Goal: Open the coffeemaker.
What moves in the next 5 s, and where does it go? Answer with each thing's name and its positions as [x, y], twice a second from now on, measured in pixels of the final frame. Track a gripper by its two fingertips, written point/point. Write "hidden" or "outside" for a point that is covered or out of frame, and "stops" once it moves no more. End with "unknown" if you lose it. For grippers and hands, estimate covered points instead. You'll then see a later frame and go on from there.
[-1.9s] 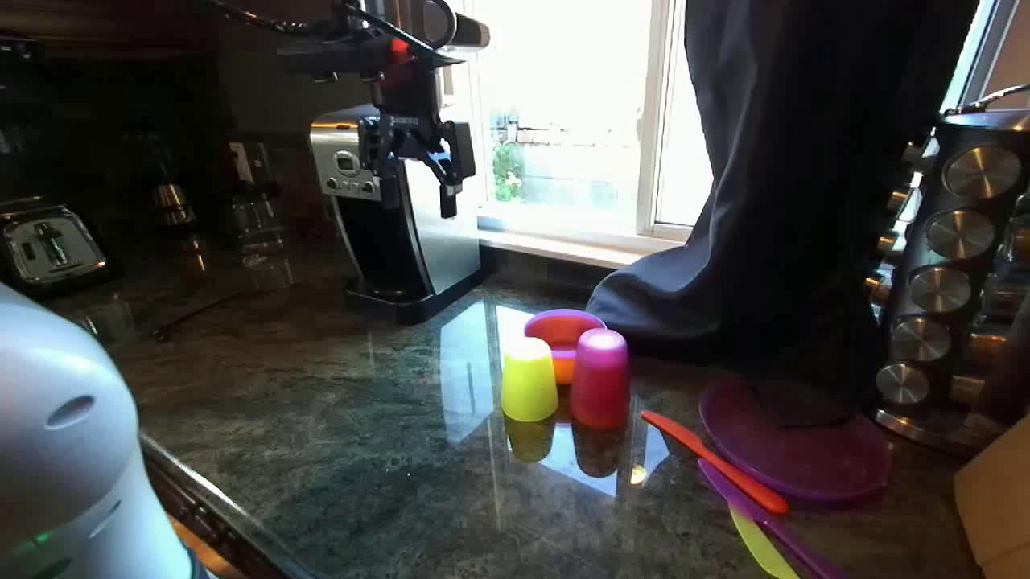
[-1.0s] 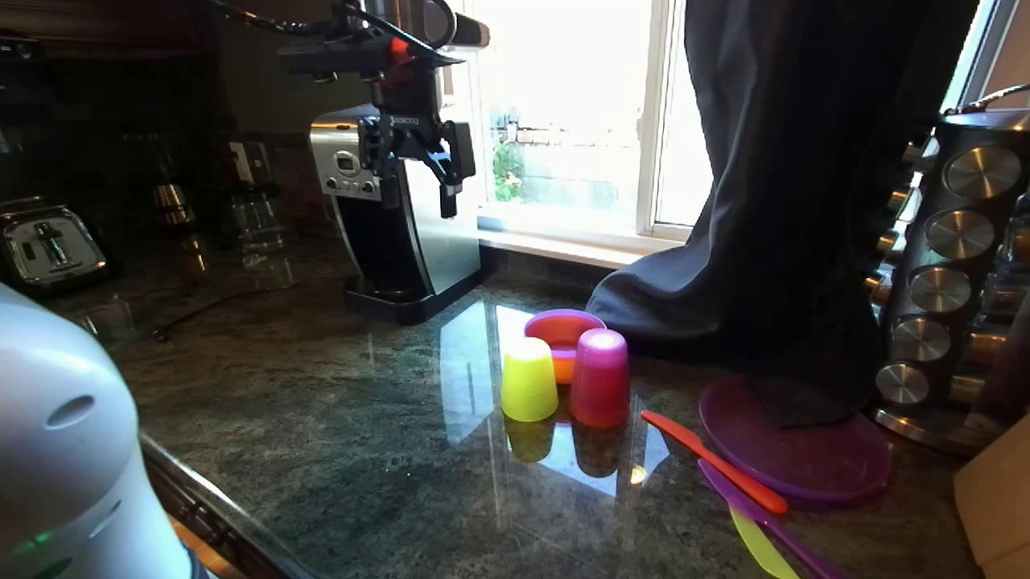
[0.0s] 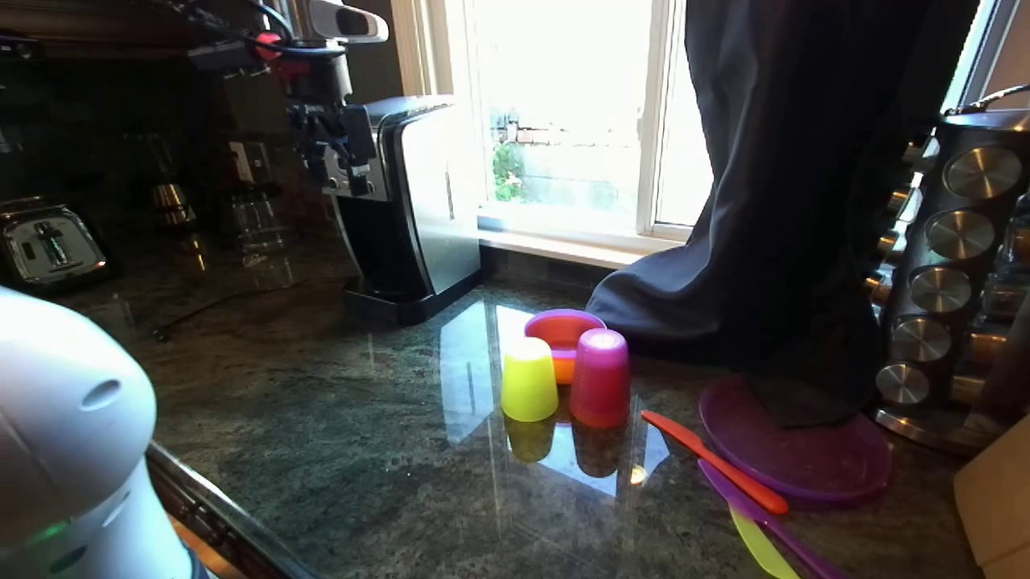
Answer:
coffeemaker lid: [386, 111] [386, 111] [386, 111] [386, 111] [386, 111] [386, 111] [386, 111] [389, 111] [395, 107] [401, 96] [408, 78]
gripper: [360, 196]/[324, 189] [323, 168]/[304, 168] [323, 151]/[309, 156] [345, 107]/[332, 108] [328, 100]/[327, 100] [324, 125]/[323, 125] [332, 143]/[332, 143] [337, 142]/[336, 142] [348, 126]/[348, 126] [352, 110]/[352, 110] [367, 65]/[366, 65]

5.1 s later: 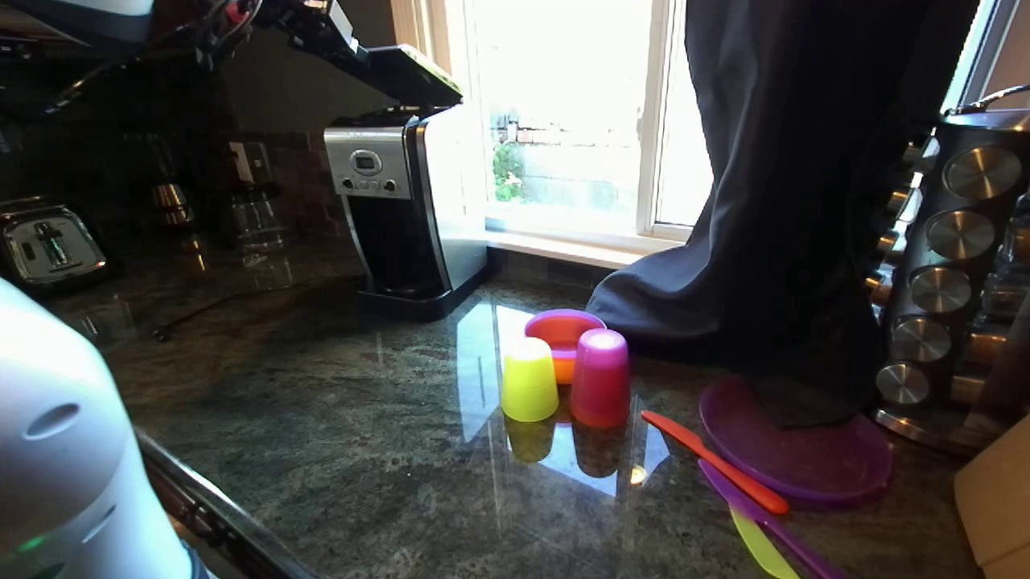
coffeemaker lid: [409, 76] [407, 63] [406, 51] stops
gripper: [368, 59]/[368, 59] [376, 27]/[376, 28] [390, 4]/[389, 4] outside outside outside outside outside outside outside outside

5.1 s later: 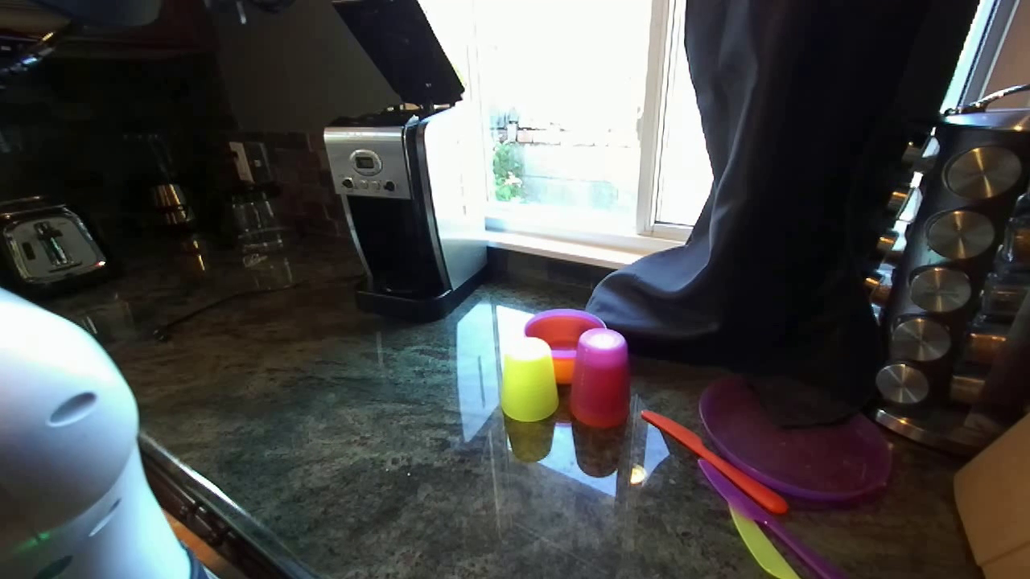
coffeemaker lid: [404, 48] [404, 48] [408, 47] [412, 45] [416, 44] [418, 42] [419, 42] [421, 41] [423, 40] [423, 40] [412, 45]
gripper: outside [402, 19]/[401, 20] [415, 11]/[415, 11] outside outside outside outside outside outside outside [422, 32]/[421, 32]

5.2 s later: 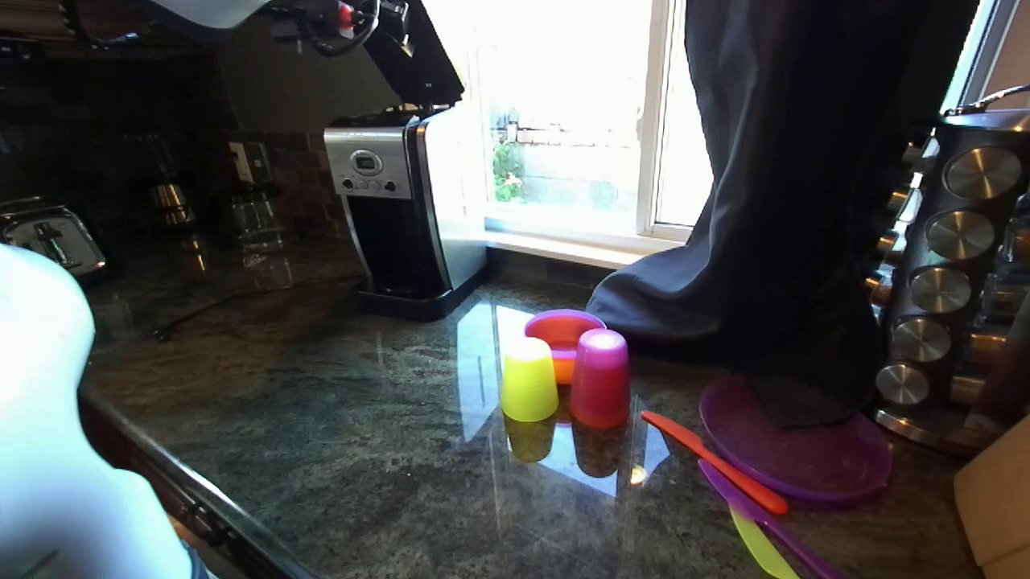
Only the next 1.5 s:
gripper: [410, 51]/[410, 51] [394, 54]/[394, 54] [365, 26]/[355, 27] outside

